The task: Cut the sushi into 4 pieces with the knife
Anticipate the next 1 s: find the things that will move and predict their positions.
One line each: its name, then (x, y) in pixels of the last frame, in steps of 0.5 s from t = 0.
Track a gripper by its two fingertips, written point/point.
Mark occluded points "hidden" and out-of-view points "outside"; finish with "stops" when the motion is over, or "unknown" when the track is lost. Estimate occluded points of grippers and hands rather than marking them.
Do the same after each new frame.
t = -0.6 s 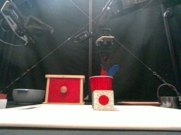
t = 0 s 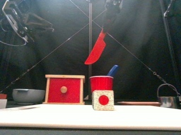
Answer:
red plastic knife: (98, 46) (88, 36) (85, 34)
left gripper: (53, 25)/(53, 30) (57, 25)/(59, 34) (64, 29)/(64, 39)
right gripper: (105, 33)/(103, 31) (102, 27)/(102, 29) (101, 27)/(102, 29)

